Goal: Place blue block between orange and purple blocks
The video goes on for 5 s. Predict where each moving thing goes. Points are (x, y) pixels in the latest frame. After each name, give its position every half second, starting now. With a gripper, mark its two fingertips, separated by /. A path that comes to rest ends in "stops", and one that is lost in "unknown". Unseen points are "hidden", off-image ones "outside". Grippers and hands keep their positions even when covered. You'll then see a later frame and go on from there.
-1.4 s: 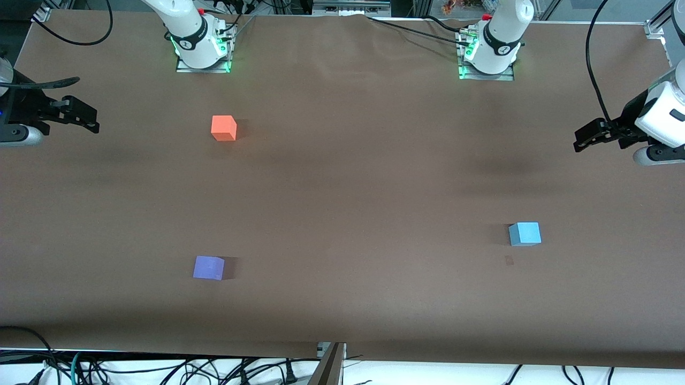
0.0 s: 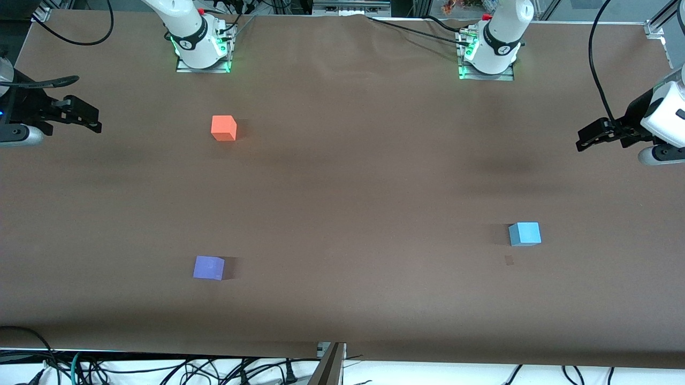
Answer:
light blue block: (524, 233) (524, 233) (524, 233) (524, 233) (524, 233) (524, 233) (524, 233) (501, 230) (443, 223) (385, 216) (342, 212)
robot's left gripper: (579, 147)/(620, 143) (579, 147)/(620, 143) (579, 147)/(620, 143) (576, 150)/(616, 146) (541, 198)/(575, 195) (512, 223)/(540, 219) (510, 230)/(537, 227) (508, 232)/(526, 230) (474, 232)/(492, 232) (371, 214)/(389, 212) (326, 207)/(344, 203)
robot's right gripper: (54, 131)/(98, 129) (54, 131)/(98, 129) (54, 131)/(98, 129) (54, 131)/(98, 129) (55, 131)/(99, 129) (54, 131)/(98, 129) (54, 131)/(98, 129) (54, 132)/(98, 130) (53, 132)/(97, 130) (62, 145)/(104, 142) (88, 165)/(127, 163)

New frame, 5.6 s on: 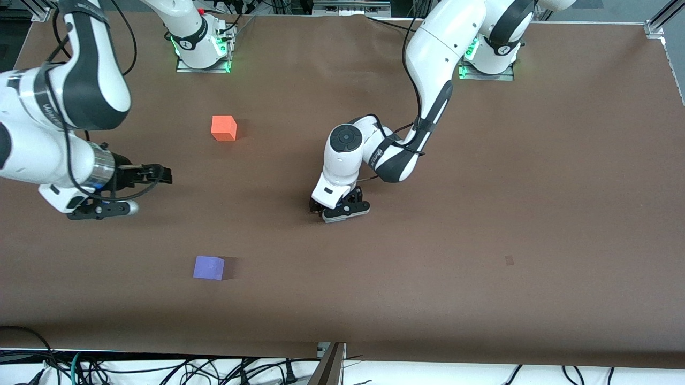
light blue block: (338, 212) (338, 212) (338, 212) (338, 212) (338, 212) (339, 214) (340, 214) (333, 217) (261, 219) (217, 214) (214, 206)
robot's left gripper: (319, 212)/(346, 207) (349, 221)/(380, 215) (428, 177)/(469, 172) (555, 143)/(600, 139) (560, 152)/(600, 148) (557, 152)/(596, 149) (572, 142)/(614, 138) (574, 142)/(615, 139) (584, 143)/(626, 138) (587, 143)/(629, 139) (579, 147)/(621, 143)
robot's right gripper: (135, 183)/(169, 180) (183, 184)/(218, 182) (250, 188)/(283, 183) (305, 197)/(334, 188) (319, 208)/(346, 196) (321, 214)/(347, 201) (322, 216)/(346, 202) (329, 218)/(344, 209) (254, 223)/(272, 217) (202, 211)/(221, 209) (198, 198)/(216, 197)

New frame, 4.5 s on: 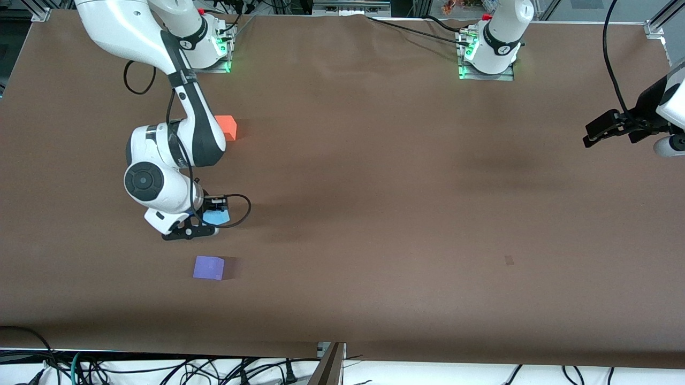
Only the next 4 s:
light blue block: (215, 214) (214, 206) (213, 197) stops
robot's right gripper: (201, 211)/(220, 209) (198, 197)/(216, 196) (199, 190)/(216, 192) (193, 191)/(220, 195) (165, 194)/(199, 195) (90, 184)/(131, 177) (59, 164)/(106, 155) (50, 137)/(96, 131) unknown

